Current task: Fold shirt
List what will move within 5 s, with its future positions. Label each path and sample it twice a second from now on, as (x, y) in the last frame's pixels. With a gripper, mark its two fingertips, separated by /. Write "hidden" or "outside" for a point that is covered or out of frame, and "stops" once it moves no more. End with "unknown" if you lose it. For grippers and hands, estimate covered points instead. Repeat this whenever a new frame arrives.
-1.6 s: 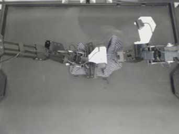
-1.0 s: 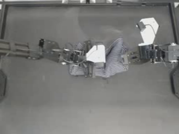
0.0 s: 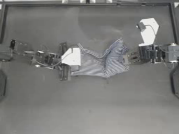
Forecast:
navy and white striped shirt: (100, 61) (102, 59) (104, 58) (104, 57) (103, 57) (100, 58) (99, 58) stops
left gripper: (77, 60)/(77, 62) (84, 59)/(84, 61) (92, 59)/(92, 61) (94, 58)/(94, 60) (90, 57)/(90, 60) (81, 58)/(81, 61) (75, 58)/(75, 60) (80, 54)/(80, 57) (85, 51)/(85, 54) (97, 50)/(97, 54) (97, 52)/(98, 56)
right gripper: (119, 59)/(119, 61) (117, 56)/(117, 58) (112, 55)/(112, 56) (107, 54)/(107, 56) (107, 54)/(107, 55) (98, 54)/(99, 56) (93, 55)/(93, 57) (101, 54)/(99, 58) (110, 54)/(106, 59) (118, 52)/(114, 59) (120, 53)/(116, 60)

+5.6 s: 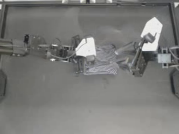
navy and white striped shirt: (99, 59) (99, 59) (99, 59) (99, 60) (98, 61) (98, 65) (96, 71) (93, 77) (90, 78) stops
left gripper: (89, 56)/(89, 58) (89, 56)/(89, 59) (89, 57)/(89, 59) (89, 57)/(89, 59) (89, 58)/(89, 60) (88, 62)/(88, 64) (86, 68)/(86, 70) (83, 74)/(83, 76) (81, 74)/(81, 77) (82, 68)/(83, 72) (84, 62)/(85, 68)
right gripper: (115, 52)/(110, 62) (112, 53)/(108, 63) (110, 54)/(106, 64) (108, 57)/(105, 64) (107, 61)/(106, 65) (106, 68)/(105, 71) (104, 75)/(103, 78) (100, 81)/(99, 84) (97, 83)/(97, 87) (96, 84)/(98, 89) (95, 85)/(99, 91)

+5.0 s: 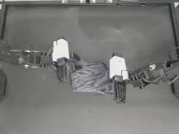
left gripper: (84, 62)/(85, 67) (87, 66)/(86, 70) (89, 68)/(88, 72) (89, 69)/(88, 73) (87, 68)/(87, 72) (85, 62)/(87, 73) (85, 61)/(86, 71) (84, 70)/(85, 79) (83, 75)/(83, 84) (82, 79)/(82, 87) (82, 81)/(81, 90)
right gripper: (95, 85)/(99, 91) (90, 80)/(94, 88) (89, 76)/(93, 90) (91, 74)/(94, 92) (91, 73)/(92, 88) (91, 73)/(91, 88) (89, 70)/(91, 86) (92, 63)/(91, 79) (93, 61)/(92, 76) (94, 61)/(93, 76) (94, 62)/(94, 76)

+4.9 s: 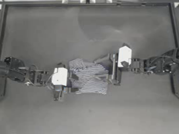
left gripper: (82, 81)/(82, 90) (81, 69)/(82, 78) (73, 65)/(74, 74) (64, 62)/(65, 71) (54, 61)/(55, 69) (47, 61)/(48, 69) (42, 61)/(43, 69) (38, 61)/(39, 69) (33, 62)/(34, 70) (30, 62)/(30, 71) (27, 62)/(27, 71)
right gripper: (94, 62)/(94, 76) (95, 59)/(94, 73) (102, 57)/(100, 72) (110, 59)/(109, 75) (119, 61)/(118, 77) (124, 60)/(123, 78) (128, 60)/(128, 77) (132, 59)/(132, 78) (136, 59)/(136, 78) (140, 59)/(141, 78) (142, 59)/(143, 78)

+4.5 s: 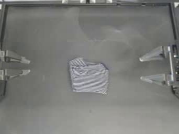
left gripper: (30, 62)/(30, 71) (27, 62)/(27, 71) (25, 62)/(25, 71) (24, 61)/(24, 70) (22, 61)/(22, 70) (19, 61)/(19, 70) (17, 60)/(17, 69) (12, 61)/(12, 69) stops
right gripper: (140, 59)/(141, 78) (142, 59)/(143, 78) (145, 58)/(146, 77) (149, 56)/(151, 75) (151, 55)/(152, 74) (154, 53)/(154, 73) (159, 52)/(160, 72) (160, 54)/(161, 72) (164, 54)/(165, 73) (167, 54)/(169, 73) (169, 55)/(171, 73)

